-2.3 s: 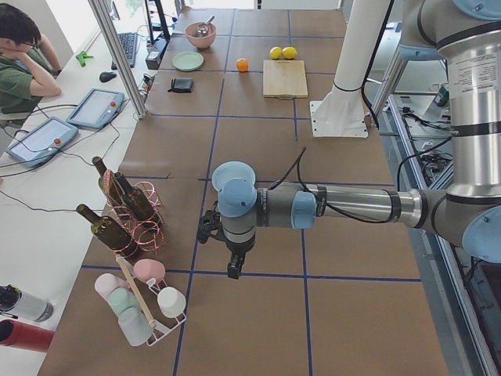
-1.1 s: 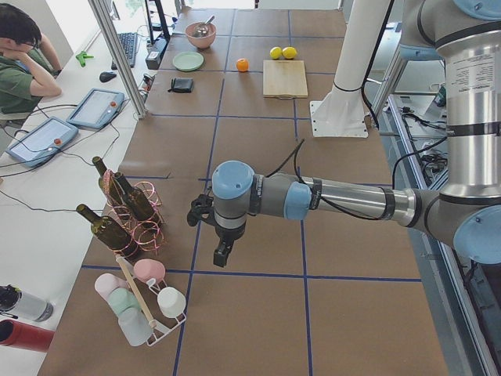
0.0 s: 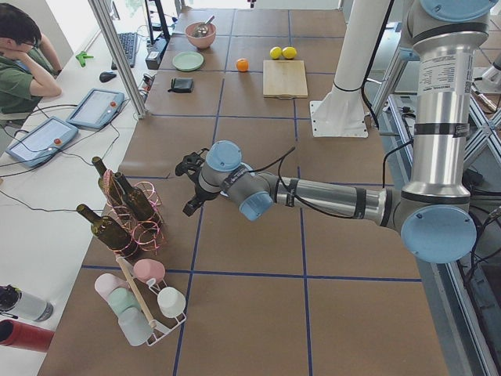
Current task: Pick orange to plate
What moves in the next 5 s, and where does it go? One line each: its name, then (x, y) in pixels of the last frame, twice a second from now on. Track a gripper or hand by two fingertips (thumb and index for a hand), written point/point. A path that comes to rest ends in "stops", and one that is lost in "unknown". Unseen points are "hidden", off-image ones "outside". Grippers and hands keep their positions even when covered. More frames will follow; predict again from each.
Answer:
light blue plate: (233, 179) (233, 179) (233, 179) (233, 179) (232, 171) (231, 161) (232, 147) (237, 123) (239, 114) stops
robot's left gripper: (190, 212)/(208, 196) (209, 207)/(219, 188) (222, 205)/(228, 187) (229, 204)/(233, 187) (231, 197)/(232, 194) (230, 180)/(230, 179) (223, 144)/(223, 143) (236, 126)/(236, 125) (238, 127)/(238, 125) (234, 128)/(237, 115) (202, 141)/(215, 130)

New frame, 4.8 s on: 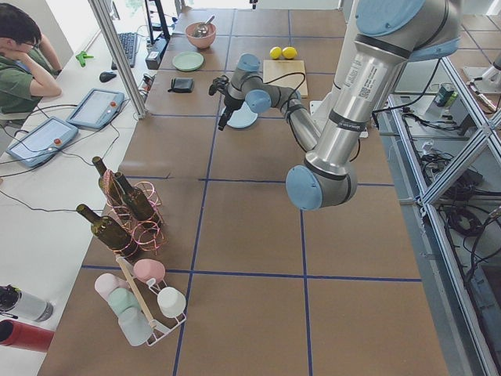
orange: (243, 65) (243, 65) (243, 65) (243, 65) (243, 65) (243, 65) (243, 65) (243, 65) (241, 66) (239, 71) (235, 87)
hand on the left: (6, 55)/(2, 47) (6, 55)/(2, 47) (6, 55)/(2, 47) (6, 55)/(2, 47) (6, 55)/(2, 47) (6, 55)/(2, 47) (6, 55)/(2, 47) (6, 55)/(2, 47) (5, 54)/(2, 47) (6, 51)/(4, 45) (15, 43)/(14, 36)
robot's left gripper: (218, 132)/(227, 120) (182, 173)/(198, 158) (197, 245)/(207, 221) (220, 275)/(226, 248) (214, 266)/(222, 239) (212, 264)/(220, 237) stops
robot's right gripper: (251, 10)/(248, 5) (251, 10)/(248, 5) (250, 9)/(247, 4) (247, 10)/(243, 4) (238, 29)/(235, 23) (235, 55)/(233, 47) (237, 63)/(235, 54) (240, 69)/(237, 59) (242, 71)/(239, 62) (237, 79)/(235, 72) (230, 100)/(231, 92)

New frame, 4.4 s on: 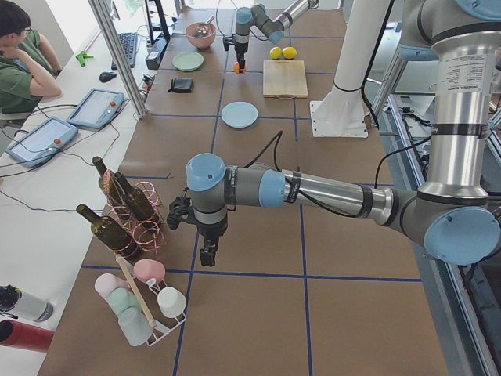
orange: (240, 67) (236, 83) (233, 99) (233, 109) stops
hand on the left: (4, 53)/(2, 47) (13, 45)/(12, 38) (22, 37)/(22, 28) (23, 34)/(24, 26) (23, 33)/(24, 26) (24, 32)/(24, 25) (25, 32)/(25, 24) (37, 33)/(40, 27) (53, 34)/(59, 33) (59, 34)/(65, 35) (51, 35)/(55, 35)
robot's left gripper: (211, 263)/(220, 237) (211, 263)/(220, 236) (211, 262)/(220, 236) (211, 261)/(219, 234) (211, 261)/(219, 234) (218, 266)/(228, 239) (241, 273)/(250, 245) stops
robot's right gripper: (238, 75)/(236, 68) (231, 96)/(231, 88) (231, 115)/(232, 106) (233, 119)/(235, 109) (231, 116)/(233, 104) (221, 87)/(221, 77) (216, 54)/(214, 46) (219, 23)/(215, 15) (238, 4)/outside (253, 3)/outside (254, 3)/outside

